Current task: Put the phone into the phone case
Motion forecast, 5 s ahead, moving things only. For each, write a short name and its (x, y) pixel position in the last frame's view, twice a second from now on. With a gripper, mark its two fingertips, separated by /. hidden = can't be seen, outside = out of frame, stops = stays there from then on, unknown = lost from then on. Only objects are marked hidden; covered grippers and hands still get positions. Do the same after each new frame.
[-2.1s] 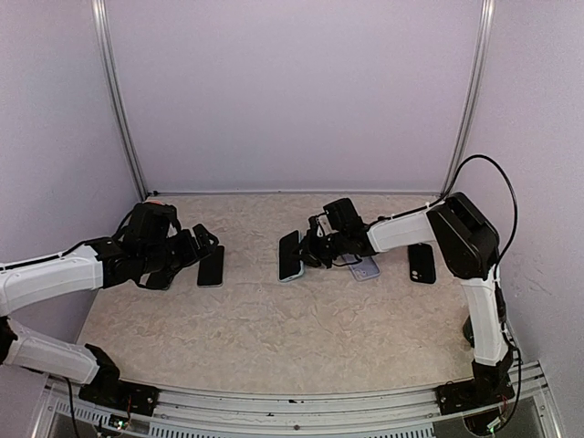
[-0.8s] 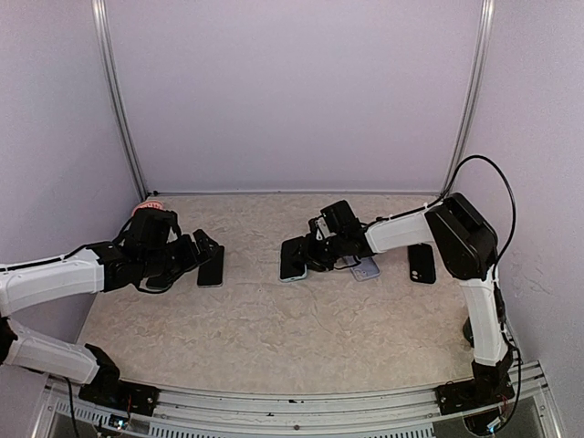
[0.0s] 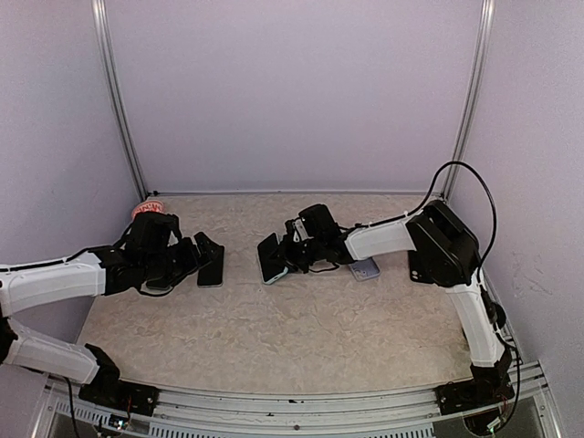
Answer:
phone in light blue case: (272, 259) (260, 263) (249, 263) stops
robot's left gripper: (192, 266)/(219, 248) (191, 267)/(218, 249) (185, 269)/(213, 252) (184, 273)/(216, 258) (193, 271)/(226, 263) stops
robot's right gripper: (267, 261)/(270, 263) (248, 264)/(252, 266) (241, 260)/(256, 268) (266, 261)/(289, 265) (289, 253)/(321, 253) (314, 257)/(348, 256) stops

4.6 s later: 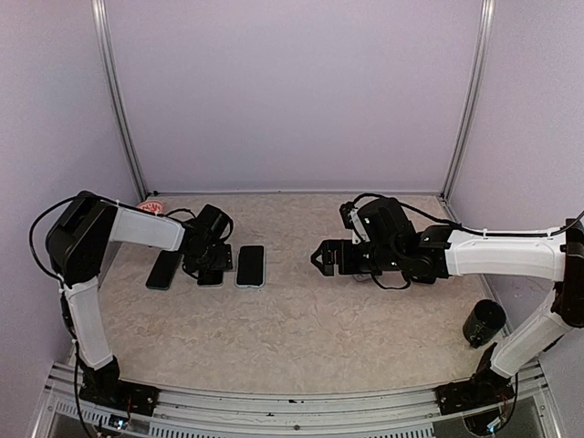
bare black phone: (211, 266) (212, 265) (225, 256) (245, 254) (278, 268) (302, 277) stops
robot's left gripper: (198, 265)/(226, 262) (199, 264)/(223, 262) (196, 251)/(221, 246) (250, 241)/(277, 238) (286, 268)/(312, 267) (291, 275)/(317, 273) (290, 276)/(320, 273) (289, 284)/(323, 280) (268, 266)/(306, 260) (232, 283)/(271, 279) (226, 284)/(265, 278)
robot's right gripper: (312, 259)/(345, 258) (312, 259)/(345, 259) (312, 259)/(346, 259) (327, 249)/(362, 249) (351, 251)/(385, 252) (359, 247)/(393, 250) (365, 244)/(399, 248) (367, 245)/(399, 250) (356, 237)/(379, 237) (359, 249)/(376, 246) (365, 252)/(368, 252)

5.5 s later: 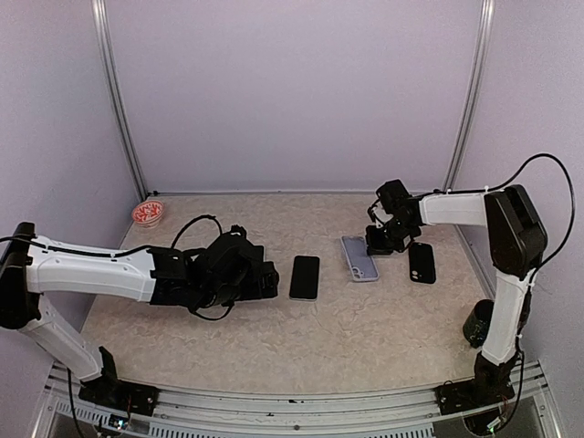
lavender phone case: (360, 258) (354, 235) (357, 223) (355, 227) (356, 228) (348, 234) (327, 254) (318, 277) (319, 290) (321, 296) (319, 295)
robot's left gripper: (238, 281)/(277, 277) (279, 263)/(317, 268) (319, 254)/(353, 266) (342, 244)/(362, 251) (347, 245)/(354, 247) (341, 251)/(346, 252) (305, 262)/(310, 264) (293, 289)/(297, 292) (294, 298)/(297, 302) (293, 304)/(296, 308) (287, 296)/(293, 306)
robot's right gripper: (369, 251)/(370, 251) (365, 232)/(365, 232) (368, 222)/(368, 222) (365, 226)/(366, 226) (366, 226)/(366, 226) (364, 223)/(375, 230) (349, 242)/(373, 233) (339, 269)/(349, 249) (340, 278)/(340, 263) (338, 284)/(336, 278) (337, 285)/(337, 283)

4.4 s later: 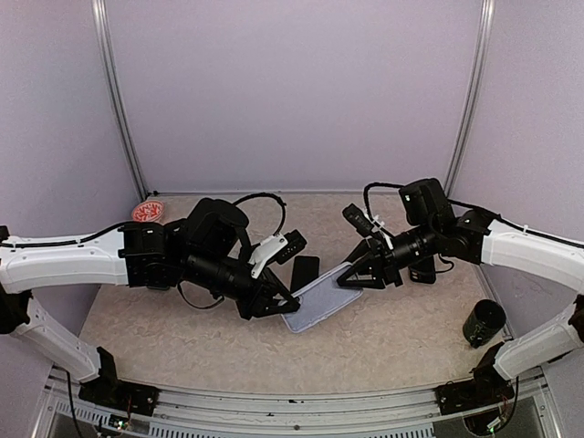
lavender phone case: (321, 297) (320, 296) (318, 295) (299, 284) (280, 272) (268, 285) (260, 311) (262, 321) stops
robot's left gripper: (294, 303)/(297, 307) (288, 298)/(292, 305) (277, 277)/(294, 300) (195, 203)/(223, 203) (178, 222)/(208, 215) (174, 228)/(205, 218) (178, 240)/(209, 230) (186, 242)/(216, 231) (194, 248)/(226, 239) (186, 244)/(218, 234) (187, 247)/(219, 238)
robot's right gripper: (339, 283)/(337, 274) (337, 285)/(337, 283) (337, 278)/(336, 277) (312, 257)/(312, 256) (291, 254)/(292, 254) (287, 279)/(288, 279) (270, 306)/(275, 306) (280, 308)/(299, 305) (283, 279)/(318, 271) (289, 286)/(324, 280) (288, 287)/(322, 283)

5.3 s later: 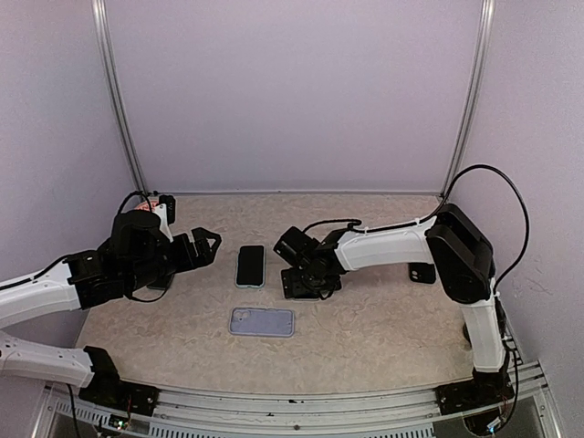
bare black phone: (307, 277) (312, 279) (314, 281) (314, 281) (318, 282) (318, 286) (317, 288) (317, 288) (316, 288) (319, 286) (325, 284)
robot's left gripper: (187, 247)/(219, 238) (190, 247)/(222, 238) (191, 247)/(222, 238) (191, 248)/(223, 239) (195, 253)/(227, 244) (208, 256)/(241, 249) (229, 252)/(262, 248) (220, 252)/(252, 247) (218, 254)/(250, 249) (217, 256)/(249, 252) (235, 265)/(264, 261)
robot's right gripper: (292, 288)/(326, 283) (305, 292)/(336, 281) (293, 281)/(322, 267) (299, 285)/(323, 273) (303, 285)/(325, 274) (307, 280)/(327, 267) (297, 275)/(325, 258) (300, 289)/(329, 272) (305, 296)/(329, 281) (305, 294)/(326, 280) (314, 290)/(334, 274)

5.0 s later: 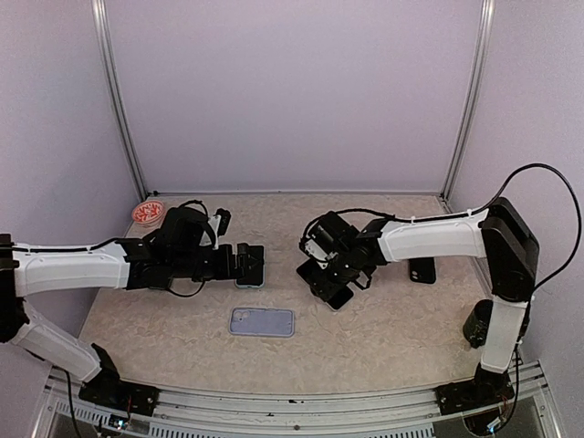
bare black phone: (325, 284) (317, 282) (310, 279) (304, 277) (297, 274) (282, 258) (275, 239) (284, 236) (292, 233) stops
robot's left gripper: (232, 265)/(262, 261) (271, 258)/(297, 255) (284, 267)/(304, 264) (293, 266)/(301, 264) (295, 266)/(297, 265) (264, 248)/(265, 248) (255, 234)/(256, 234) (270, 237)/(270, 237) (274, 228)/(275, 228) stops
robot's right gripper: (314, 291)/(334, 275) (306, 282)/(326, 262) (301, 288)/(320, 266) (298, 287)/(317, 265) (296, 283)/(323, 253) (325, 261)/(346, 246) (317, 249)/(322, 244) (306, 242)/(305, 240) (303, 241)/(300, 241) stops

